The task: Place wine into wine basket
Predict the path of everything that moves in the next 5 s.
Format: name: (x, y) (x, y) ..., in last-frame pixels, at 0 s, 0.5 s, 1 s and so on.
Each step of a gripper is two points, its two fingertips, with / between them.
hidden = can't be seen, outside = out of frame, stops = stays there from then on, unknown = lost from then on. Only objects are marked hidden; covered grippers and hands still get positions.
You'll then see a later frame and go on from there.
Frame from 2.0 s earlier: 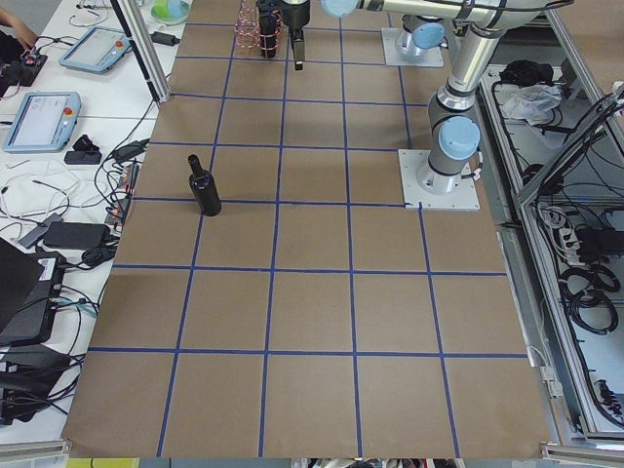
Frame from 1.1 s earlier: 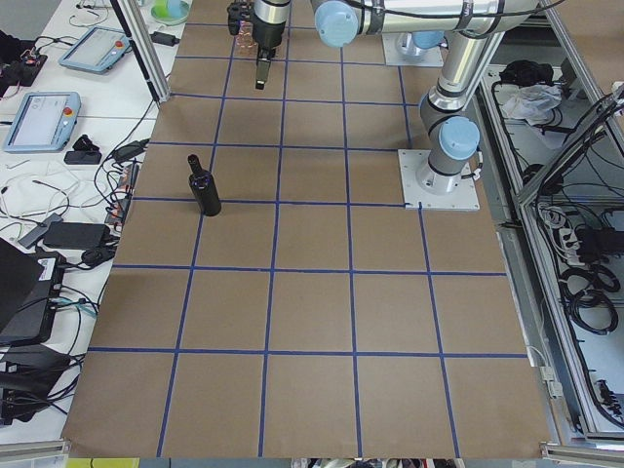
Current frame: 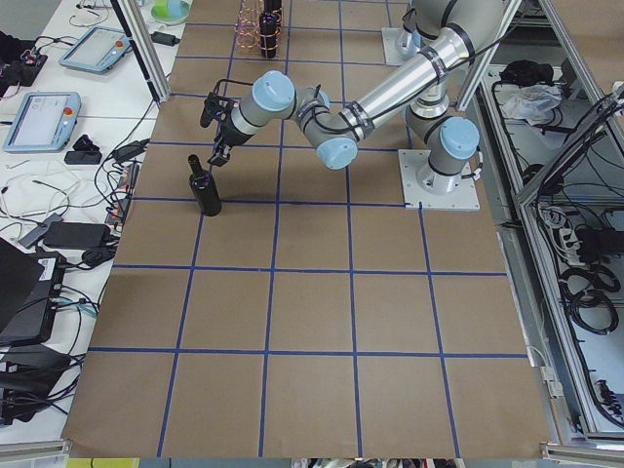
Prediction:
dark wine bottle: (205, 189) (205, 189) (204, 189) (205, 186) (211, 170) (218, 155) (242, 131) (290, 95) (286, 85) (282, 75) (279, 75)
robot's left gripper: (209, 164)/(215, 144) (197, 177)/(203, 159) (190, 177)/(196, 161) (189, 173)/(193, 162) (187, 165)/(191, 156) (193, 143)/(196, 135) (227, 95)/(228, 88) (267, 74)/(268, 68) (276, 60)/(276, 55) (266, 51)/(267, 46) (267, 48)/(268, 43)

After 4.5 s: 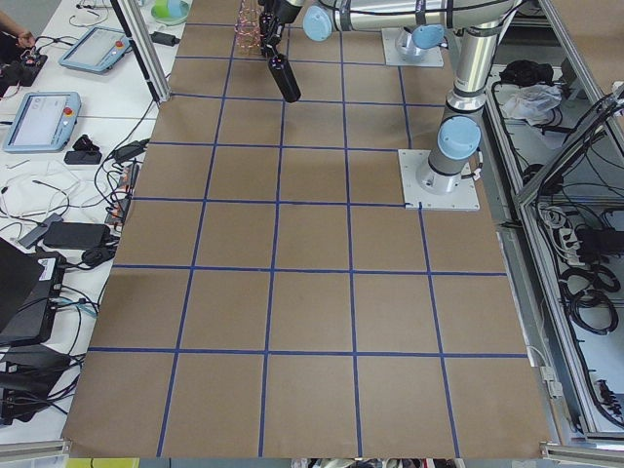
robot's left gripper: (266, 51)/(267, 46) (267, 49)/(269, 44) (263, 48)/(265, 43) (267, 53)/(269, 48) (271, 57)/(272, 51) (272, 57)/(274, 52) (274, 61)/(277, 51) (274, 58)/(278, 44) (276, 51)/(280, 35) (274, 59)/(276, 38) (287, 71)/(287, 50)

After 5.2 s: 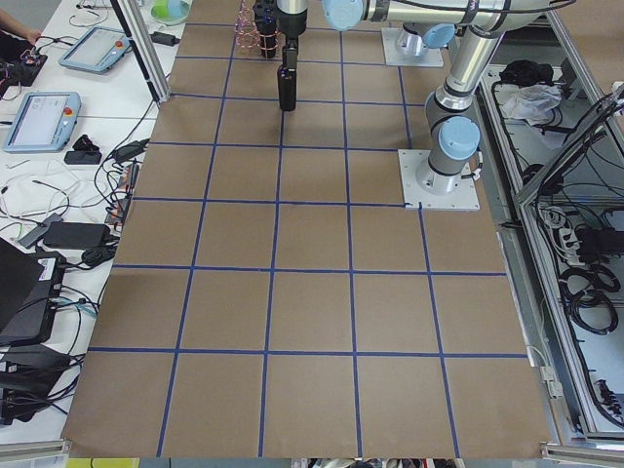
dark wine bottle: (287, 83) (287, 83) (287, 83) (286, 81) (285, 78) (283, 64) (277, 22) (272, 4) stops
robot's left gripper: (291, 75)/(291, 54) (295, 79)/(295, 59) (296, 86)/(296, 67) stops
robot's right gripper: (285, 7)/outside (277, 45)/(281, 32) (280, 64)/(285, 50) (285, 66)/(288, 55) (285, 64)/(287, 58) (287, 40)/(287, 35) outside outside outside outside outside

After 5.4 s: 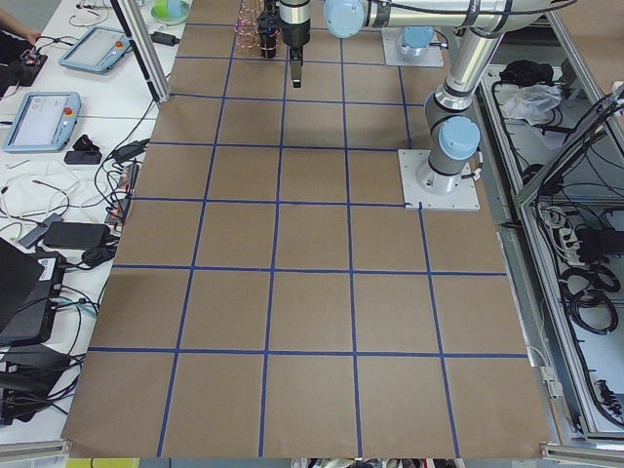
dark wine bottle: (270, 4) (270, 8) (270, 12) (270, 16) (270, 17) (270, 18) stops

